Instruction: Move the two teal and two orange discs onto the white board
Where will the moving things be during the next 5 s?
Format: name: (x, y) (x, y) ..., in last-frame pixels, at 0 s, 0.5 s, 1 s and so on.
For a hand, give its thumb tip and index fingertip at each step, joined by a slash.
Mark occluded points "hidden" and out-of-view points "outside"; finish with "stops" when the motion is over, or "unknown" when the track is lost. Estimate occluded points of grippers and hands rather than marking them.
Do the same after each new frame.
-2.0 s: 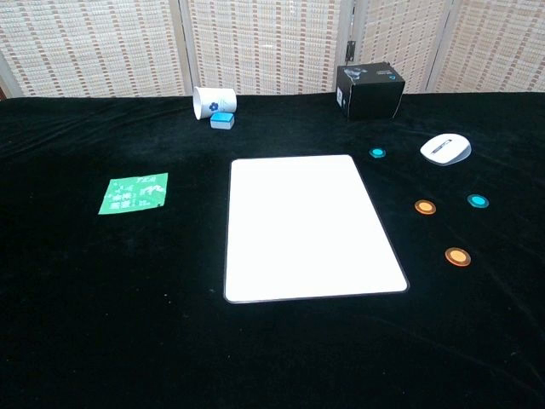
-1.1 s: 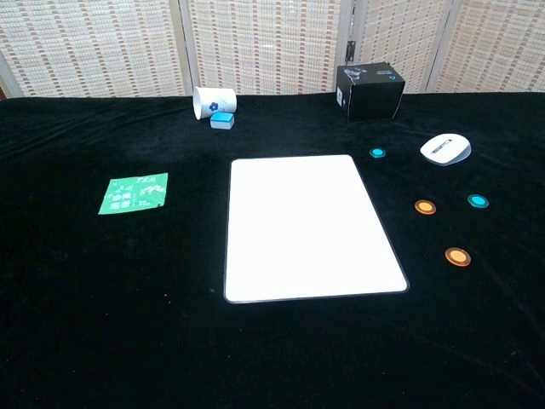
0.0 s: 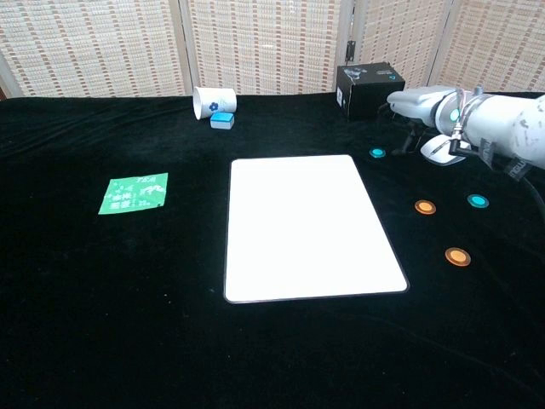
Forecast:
teal disc: (377, 153) (377, 153) (381, 155) (397, 167) (398, 168) (398, 168) (398, 168) (398, 168) (399, 168) (362, 177) (313, 214)
robot hand: (393, 153)/(378, 124) (384, 157)/(370, 141) (386, 160)/(374, 148) (395, 162)/(383, 154) (406, 155)/(394, 147) (408, 168)/(394, 154) (406, 174)/(391, 159) (405, 175)/(391, 162) (405, 175)/(392, 161) (368, 187)/(353, 173) (328, 215)/(299, 188)

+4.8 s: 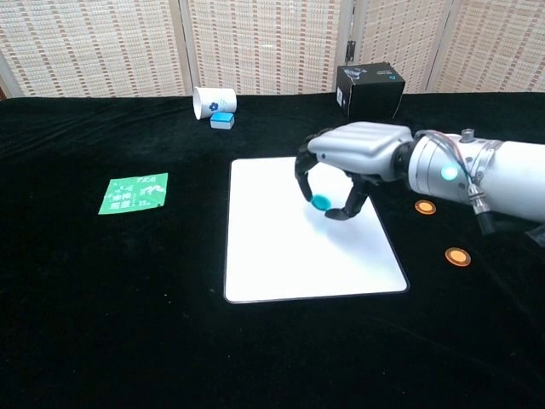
teal disc: (320, 202) (303, 232) (295, 245) stops
teal disc: hidden hidden (478, 201) (478, 201) (478, 201) (478, 201) (479, 201) (471, 195) (379, 210) (326, 232) (318, 238)
robot hand: (328, 214)/(309, 199) (329, 218)/(284, 173) (407, 199)/(368, 157) (483, 200)/(457, 170) (485, 211)/(463, 187) (484, 211)/(466, 192) (485, 210)/(471, 194) (477, 203)/(463, 188) (387, 220)/(370, 204) (334, 242)/(316, 226) (333, 237)/(307, 214)

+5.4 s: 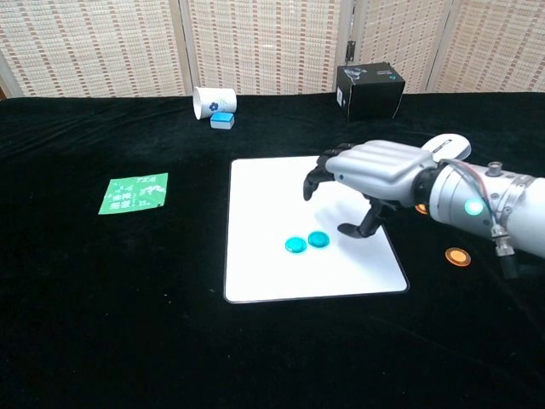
orange disc: (458, 256) (458, 256) (458, 256) (458, 256) (460, 255) (429, 235) (332, 194) (290, 196) (278, 201) stops
robot hand: (340, 228)/(307, 198) (446, 229)/(415, 201) (470, 263)/(440, 236) (466, 270)/(440, 245) (469, 266)/(448, 245) (437, 246)/(418, 228) (339, 204)/(322, 190) (296, 202)/(280, 184) (293, 194)/(270, 167) (374, 193)/(352, 168) (432, 204)/(412, 184)

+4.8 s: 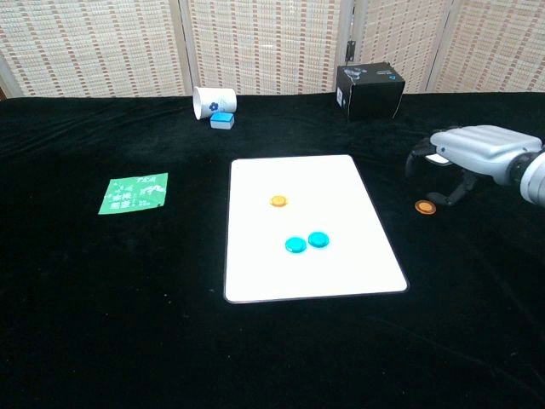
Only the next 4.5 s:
orange disc: (425, 207) (425, 207) (425, 207) (423, 204) (420, 197) (350, 188) (313, 187) (303, 193) (302, 199) (302, 199)
robot hand: (429, 196)/(409, 175) (435, 216)/(418, 198) (433, 218)/(416, 199) (432, 213)/(417, 196) (429, 205)/(414, 189) (360, 196)/(344, 182) (321, 196)/(307, 182) (312, 196)/(295, 177) (348, 173)/(323, 141) (400, 141)/(373, 100)

